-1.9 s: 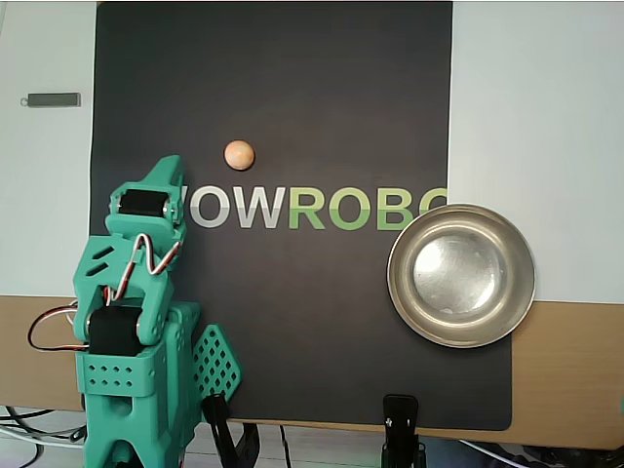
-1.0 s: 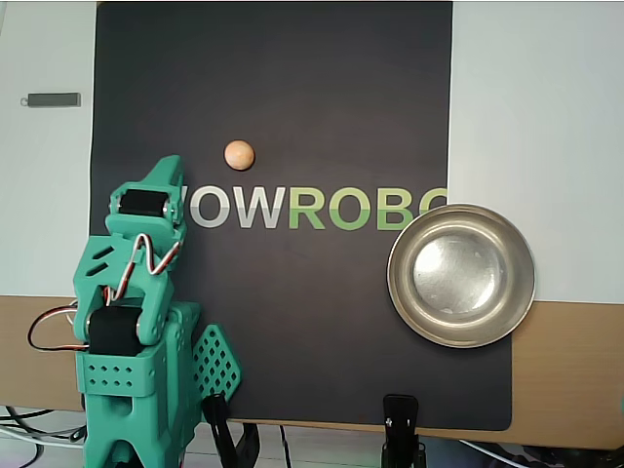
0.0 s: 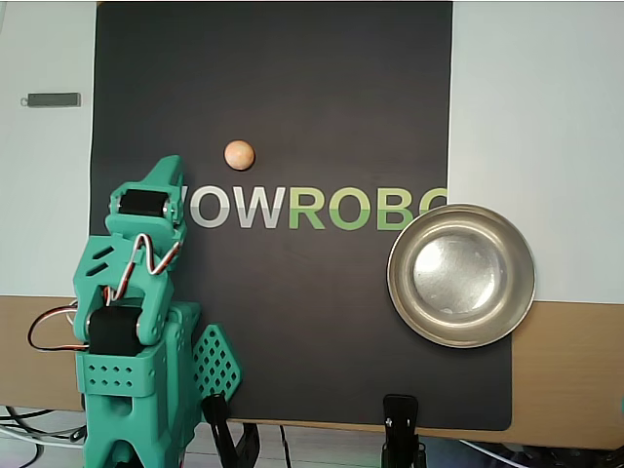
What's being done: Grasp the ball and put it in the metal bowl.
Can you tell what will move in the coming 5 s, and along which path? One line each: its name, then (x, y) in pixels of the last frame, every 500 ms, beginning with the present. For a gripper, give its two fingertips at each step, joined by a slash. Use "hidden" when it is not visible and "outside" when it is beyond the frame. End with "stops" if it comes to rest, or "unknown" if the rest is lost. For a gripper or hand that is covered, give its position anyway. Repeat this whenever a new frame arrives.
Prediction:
green robot gripper: (173, 157)/(175, 168) (173, 157)/(175, 168) (172, 157)/(175, 168) (168, 155)/(170, 166) (162, 151)/(163, 162) (169, 137)/(168, 147) (178, 139)/(177, 149) (187, 141)/(185, 150) (199, 146)/(194, 155) (211, 149)/(205, 158) (227, 147)/(215, 163)

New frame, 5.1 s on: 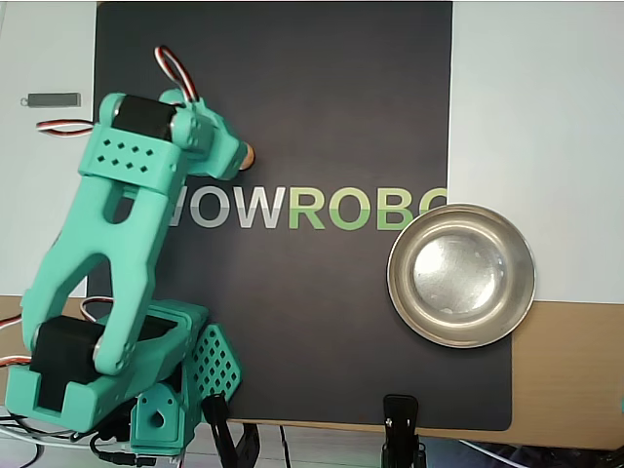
green robot gripper: (230, 146)/(216, 164) (245, 145)/(227, 168) (253, 144)/(232, 170) (253, 142)/(232, 170) (253, 142)/(231, 172) (253, 143)/(230, 173) (253, 143)/(230, 174) (256, 137)/(234, 167) (255, 143)/(233, 174) (250, 143)/(228, 173) (249, 142)/(227, 173)

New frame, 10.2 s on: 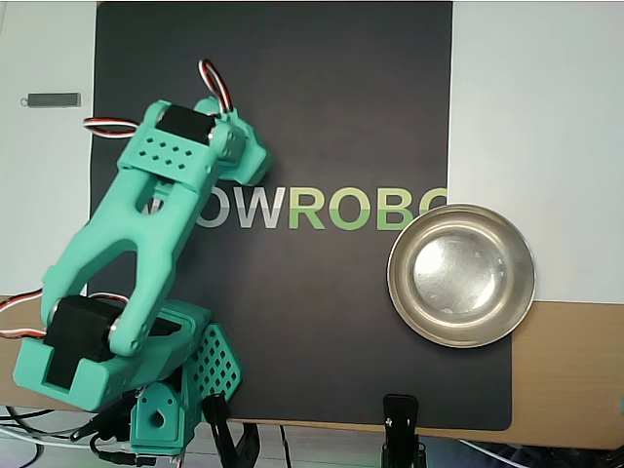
wooden ball: hidden hidden hidden hidden (277, 124) hidden hidden hidden (442, 230) hidden hidden
green robot gripper: (250, 142)/(232, 166) (250, 142)/(232, 166) (250, 142)/(232, 166) (255, 139)/(239, 163) (278, 117)/(264, 142) (327, 103)/(309, 129) (380, 115)/(358, 139) (431, 178)/(405, 195) (468, 245)/(438, 257) (472, 269)/(441, 279) (466, 272)/(436, 280)

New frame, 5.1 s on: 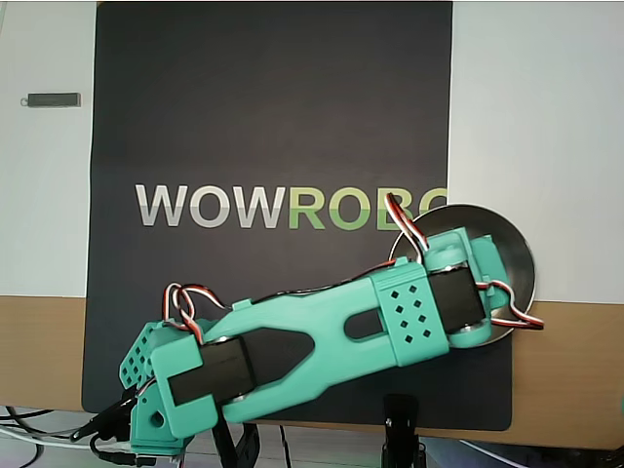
green robot gripper: (465, 272)/(435, 281) (465, 275)/(435, 284) (469, 274)/(435, 284) (472, 274)/(435, 285) (475, 273)/(435, 285) (476, 273)/(435, 285) (457, 247)/(420, 261) (391, 208)/(362, 227) (301, 173)/(283, 196) (211, 139)/(203, 165) (165, 123)/(163, 151)

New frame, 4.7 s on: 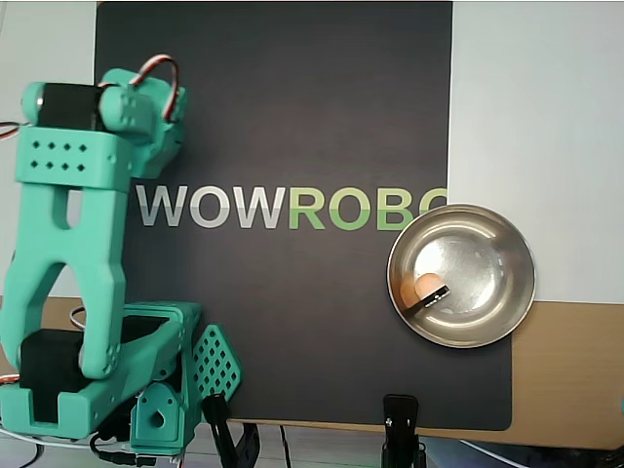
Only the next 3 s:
green robot gripper: (175, 125)/(172, 152) (157, 122)/(158, 150) (150, 126)/(153, 152) (161, 138)/(164, 160) (172, 150)/(175, 168) stops

